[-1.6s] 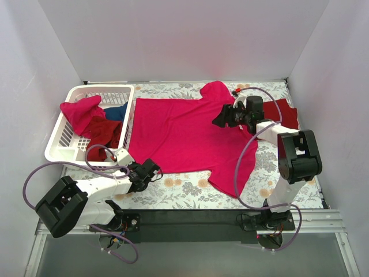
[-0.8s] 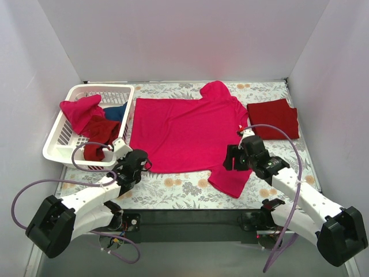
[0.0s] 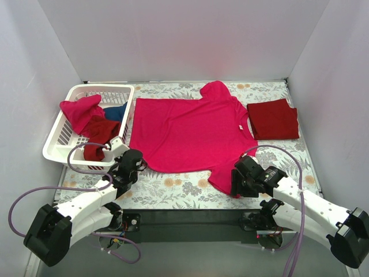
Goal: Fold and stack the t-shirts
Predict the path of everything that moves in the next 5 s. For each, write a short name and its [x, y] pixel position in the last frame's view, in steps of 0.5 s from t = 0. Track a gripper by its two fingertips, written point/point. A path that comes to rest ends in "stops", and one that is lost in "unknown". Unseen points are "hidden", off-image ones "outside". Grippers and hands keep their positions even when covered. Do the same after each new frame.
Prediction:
bright pink t-shirt: [196, 136] [196, 136] [196, 136] [196, 135] [196, 133] [195, 129] [195, 125] [195, 122] stops
robot's left gripper: [137, 154]/[137, 154] [138, 154]/[138, 154] [140, 154]/[140, 154] [140, 156]/[140, 156] [138, 150]/[138, 150] [140, 137]/[140, 137] [140, 126]/[140, 126] [135, 123]/[135, 123] [137, 121]/[137, 121] [133, 116]/[145, 109] [146, 114]/[160, 108]
robot's right gripper: [232, 194]/[242, 195] [236, 196]/[238, 197] [237, 193]/[237, 193] [240, 190]/[240, 190] [240, 161]/[240, 161] [235, 126]/[235, 126] [232, 110]/[232, 110] [232, 106]/[232, 106] [234, 106]/[234, 106] [230, 100]/[236, 99] [221, 111]/[228, 109]

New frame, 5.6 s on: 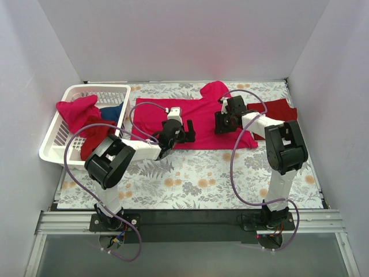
robot's left gripper: [181, 133]/[195, 133] [177, 137]/[191, 137] [173, 140]/[187, 140] [185, 131]/[199, 131] [203, 133]/[216, 136] [203, 133]/[216, 136] [201, 132]/[215, 135] [197, 131]/[209, 134] [198, 135]/[210, 140] [190, 128]/[204, 132] [179, 141]/[194, 144]
robot's right gripper: [216, 132]/[221, 131] [217, 123]/[217, 123] [211, 112]/[215, 111] [231, 121]/[238, 121] [245, 136]/[253, 136] [250, 143]/[257, 144] [251, 146]/[255, 147] [255, 144]/[255, 144] [261, 144]/[265, 144] [242, 128]/[247, 128] [230, 134]/[235, 133]

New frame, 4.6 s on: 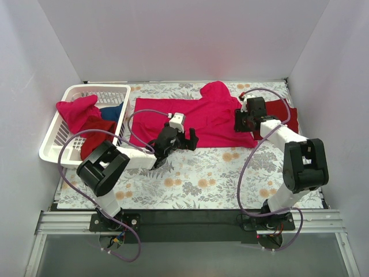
bright pink t-shirt: [194, 121] [194, 121] [195, 126] [196, 134] stops
robot's left gripper: [184, 134]/[198, 138] [178, 143]/[193, 146] [177, 151]/[191, 154] [178, 153]/[194, 156] [149, 137]/[166, 133] [139, 135]/[151, 131] [137, 137]/[145, 135] [139, 134]/[140, 134] [137, 133]/[137, 133] [132, 134]/[138, 131] [154, 116]/[169, 113]
robot's right gripper: [235, 128]/[240, 127] [230, 134]/[235, 134] [232, 143]/[237, 143] [236, 152]/[242, 152] [233, 108]/[239, 108] [233, 108]/[239, 108] [233, 112]/[238, 112] [233, 112]/[238, 112] [232, 112]/[238, 112] [233, 115]/[238, 115] [232, 124]/[238, 124]

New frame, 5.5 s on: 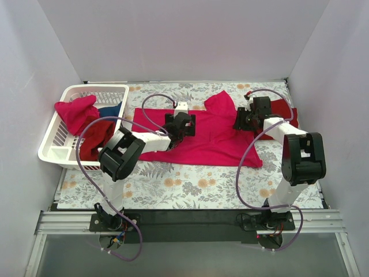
bright pink t-shirt: [196, 135] [196, 137] [195, 140] [195, 142] [195, 142] [196, 143] [197, 145] [197, 153] stops
robot's left gripper: [176, 126]/[191, 127] [168, 134]/[182, 134] [166, 140]/[181, 139] [160, 142]/[176, 140] [151, 155]/[167, 151] [151, 159]/[166, 154] [154, 165]/[168, 158] [149, 173]/[164, 164] [141, 127]/[157, 119] [134, 120]/[149, 114] [133, 125]/[147, 118]
robot's right gripper: [234, 127]/[239, 127] [231, 142]/[237, 142] [232, 150]/[238, 150] [233, 153]/[239, 153] [233, 153]/[239, 153] [234, 155]/[240, 155] [234, 157]/[240, 157] [234, 165]/[241, 165] [229, 143]/[236, 142] [227, 146]/[233, 146] [223, 149]/[230, 148]

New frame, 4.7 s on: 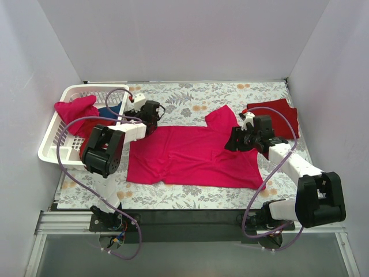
robot's left gripper: [135, 122]/[149, 115] [133, 126]/[146, 119] [132, 131]/[143, 124] [133, 131]/[138, 127] [131, 130]/[136, 127] [134, 128]/[134, 128] [137, 127]/[137, 127] [139, 128]/[139, 128] stops
robot's right gripper: [226, 146]/[232, 146] [223, 150]/[229, 149] [219, 153]/[225, 152] [219, 154]/[225, 153] [220, 154]/[226, 152] [222, 153]/[228, 152] [223, 108]/[232, 107] [229, 104]/[236, 104] [226, 105]/[233, 104] [225, 106]/[228, 106] [225, 108]/[225, 108]

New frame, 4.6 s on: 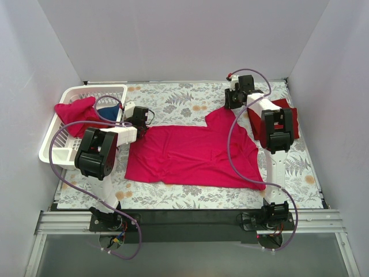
bright pink t-shirt: [196, 153] [196, 154] [195, 155] [195, 156] [195, 158] [195, 159] [195, 159] [195, 159] [195, 159] [195, 160] [195, 162]
robot's left gripper: [140, 128]/[140, 128] [140, 128]/[140, 128] [139, 123]/[139, 123] [136, 127]/[136, 127] [135, 130]/[135, 130] [134, 133]/[134, 133] stops
robot's right gripper: [225, 107]/[227, 106] [225, 107]/[225, 107] [227, 107]/[227, 107] [227, 123]/[227, 123] [234, 137]/[234, 137] [232, 146]/[234, 146] [212, 152]/[217, 150] [207, 149]/[213, 146] [212, 147]/[213, 146] [211, 143]/[211, 143] [217, 153]/[217, 153]

